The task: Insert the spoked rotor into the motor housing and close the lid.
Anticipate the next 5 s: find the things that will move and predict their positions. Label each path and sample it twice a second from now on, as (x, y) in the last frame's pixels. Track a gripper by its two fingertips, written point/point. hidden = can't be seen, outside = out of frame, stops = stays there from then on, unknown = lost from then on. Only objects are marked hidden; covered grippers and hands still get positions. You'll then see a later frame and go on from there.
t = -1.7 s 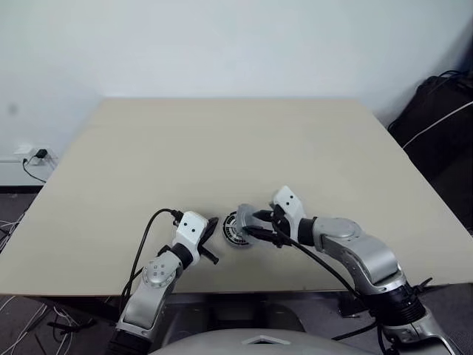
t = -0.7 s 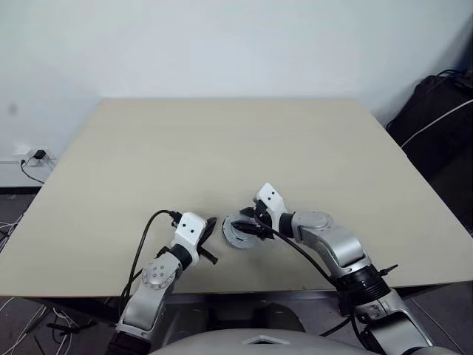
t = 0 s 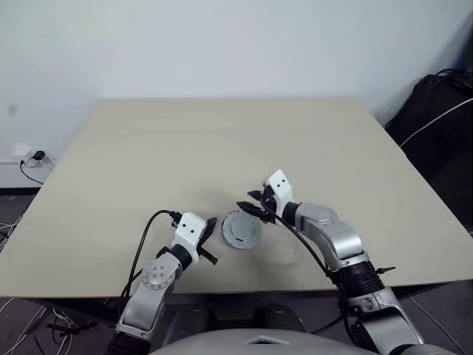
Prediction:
right gripper: (236, 203)/(247, 193) (234, 223)/(245, 204) (232, 236)/(244, 213) (235, 231)/(243, 215) (234, 224)/(242, 211) (233, 231)/(243, 209) (234, 240)/(244, 213) (233, 238)/(242, 213) (232, 230)/(243, 209) stops

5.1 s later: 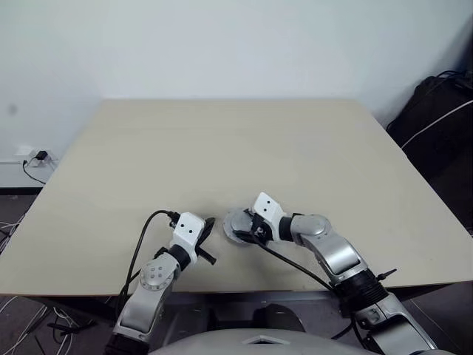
left gripper: (211, 217)/(215, 218) (223, 203)/(227, 205) (228, 208)/(231, 211) (231, 212)/(234, 215) (234, 214)/(236, 217) (235, 214)/(237, 217) (234, 214)/(237, 217) (234, 213)/(236, 216) (232, 213)/(234, 216) stops
right gripper: (233, 231)/(243, 211) (232, 232)/(243, 211) (232, 232)/(243, 211) (233, 233)/(244, 211) (251, 237)/(264, 216) (259, 237)/(271, 222) (253, 232)/(262, 227) (247, 227)/(252, 231) (242, 223)/(247, 230) (243, 216)/(249, 227) (241, 226)/(246, 234)

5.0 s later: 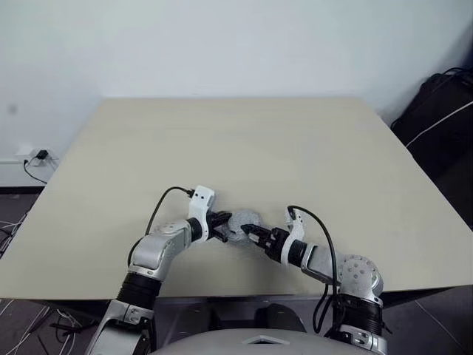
gray round lid: (243, 225) (242, 224) (241, 223) (242, 220) (241, 201) (237, 194) (231, 205) (226, 208) (213, 195) (201, 183) (202, 175)
gray motor housing: (243, 229) (242, 228) (241, 228) (242, 224) (241, 206) (237, 200) (231, 211) (226, 214) (213, 201) (201, 187) (202, 179)
left gripper: (230, 212)/(232, 215) (229, 212)/(232, 215) (217, 207)/(220, 209) (203, 203)/(206, 206) (210, 197)/(212, 210) (218, 195)/(220, 213) (224, 197)/(224, 214) (222, 198)/(221, 211) (209, 186)/(209, 199) (196, 174)/(196, 186) (198, 167)/(199, 178)
right gripper: (241, 226)/(246, 234) (241, 225)/(247, 233) (242, 224)/(248, 232) (245, 220)/(250, 229) (246, 201)/(250, 215) (242, 194)/(247, 210) (235, 204)/(242, 219) (234, 210)/(242, 223) (243, 213)/(258, 216) (252, 217)/(274, 208) (257, 220)/(282, 207)

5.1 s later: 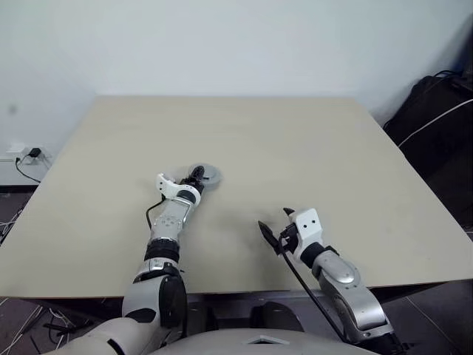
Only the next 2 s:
gray round lid: (204, 175) (202, 182) (200, 189) stops
gray motor housing: (204, 178) (202, 185) (200, 192) stops
left gripper: (201, 166)/(201, 177) (202, 164)/(203, 185) (198, 196)/(189, 203) (155, 203)/(185, 200) (148, 198)/(180, 197)
right gripper: (258, 220)/(283, 208) (253, 222)/(279, 210) (256, 217)/(282, 210) (272, 206)/(302, 202) (276, 206)/(304, 205)

